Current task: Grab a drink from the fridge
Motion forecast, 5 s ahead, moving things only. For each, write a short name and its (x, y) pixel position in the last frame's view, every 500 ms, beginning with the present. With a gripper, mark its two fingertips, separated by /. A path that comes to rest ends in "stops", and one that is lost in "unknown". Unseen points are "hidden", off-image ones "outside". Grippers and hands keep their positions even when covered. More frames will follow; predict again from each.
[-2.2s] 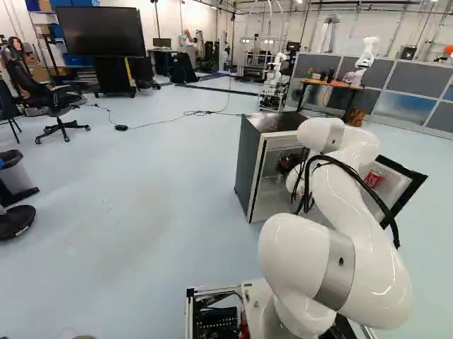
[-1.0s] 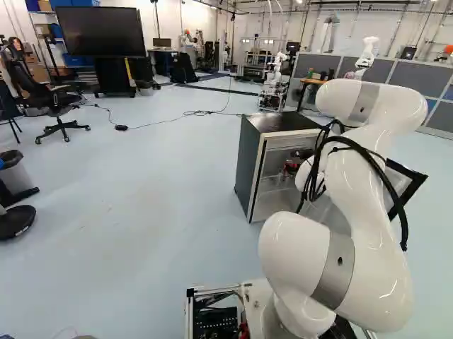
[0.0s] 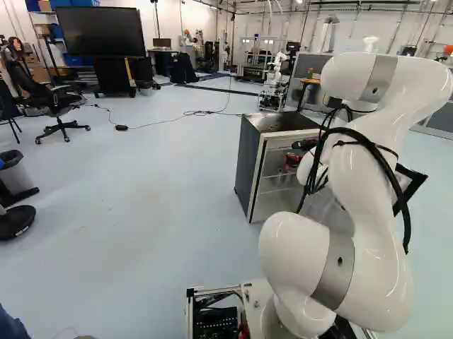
red soda can: (292, 161) (294, 157) (296, 154) (298, 149) (301, 142) (302, 136) (300, 128) (296, 123) (289, 122) (282, 122) (276, 121)
robot gripper: (286, 160)/(299, 159) (287, 156)/(301, 155) (290, 152)/(303, 150) (291, 147)/(306, 145) (294, 141)/(308, 139) (295, 134)/(309, 133) (293, 126)/(308, 125) (289, 120)/(303, 120) (282, 119)/(296, 119) (276, 119)/(289, 118) (270, 120)/(283, 119)

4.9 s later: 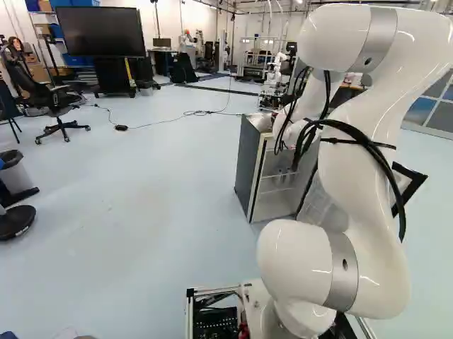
robot gripper: (271, 119)/(284, 119) (267, 120)/(280, 119) (264, 120)/(284, 119) (260, 120)/(288, 118) (265, 117)/(294, 116) (276, 112)/(305, 112) (288, 106)/(317, 106) (301, 101)/(330, 102) (315, 98)/(344, 100) (327, 98)/(356, 102) (340, 105)/(368, 110)

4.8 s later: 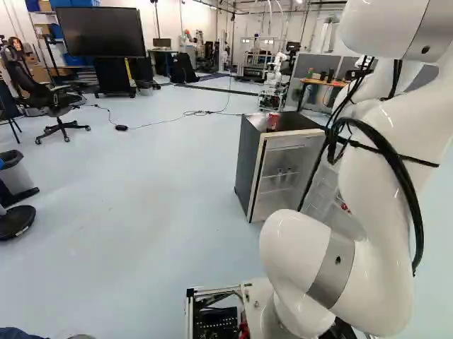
robot gripper: (335, 101)/(364, 105) (347, 112)/(374, 117) (357, 124)/(384, 130) (365, 137)/(392, 144) (371, 151)/(398, 158) (376, 162)/(402, 169) (376, 168)/(402, 175) (375, 173)/(400, 180) stops

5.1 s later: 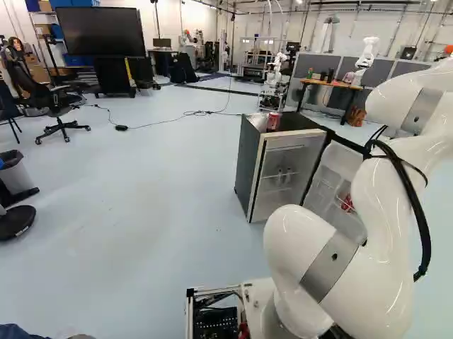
mini fridge door: (355, 191) (355, 191) (352, 192) (348, 194) (344, 195) (344, 194) (349, 194) (348, 194) (343, 194) (337, 195) (330, 196)
robot gripper: (374, 174)/(399, 181) (374, 174)/(399, 181) (377, 176)/(402, 183) (377, 176)/(402, 183) (373, 175)/(399, 182) (373, 176)/(399, 183) (379, 178)/(405, 185) (381, 179)/(407, 186) (378, 177)/(403, 184) (369, 176)/(395, 182) (357, 174)/(384, 180)

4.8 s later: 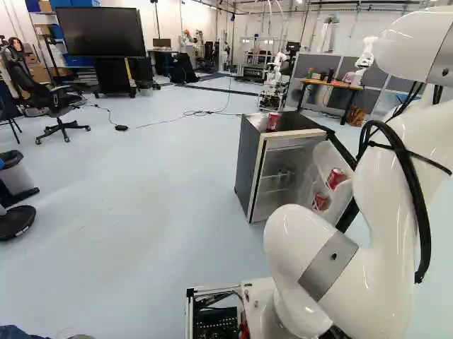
mini fridge door: (333, 196) (325, 195) (317, 195) (308, 194) (299, 191) (295, 188) (292, 185) (289, 182) stops
robot gripper: (362, 174)/(389, 181) (350, 174)/(377, 179) (338, 173)/(366, 178) (324, 170)/(354, 174) (310, 166)/(340, 169) (299, 163)/(329, 166) (287, 160)/(318, 162) (280, 158)/(311, 160) (279, 159)/(310, 161) (278, 160)/(308, 162) (277, 160)/(306, 162)

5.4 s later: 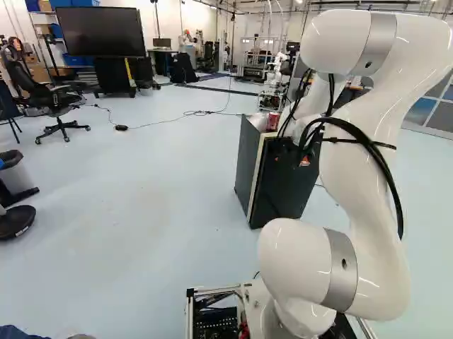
robot gripper: (276, 159)/(305, 161) (275, 158)/(304, 160) (275, 159)/(304, 161) (279, 162)/(309, 164) (281, 162)/(313, 164) (277, 151)/(309, 153) (270, 137)/(302, 138) (263, 125)/(295, 126) (258, 120)/(289, 120) stops

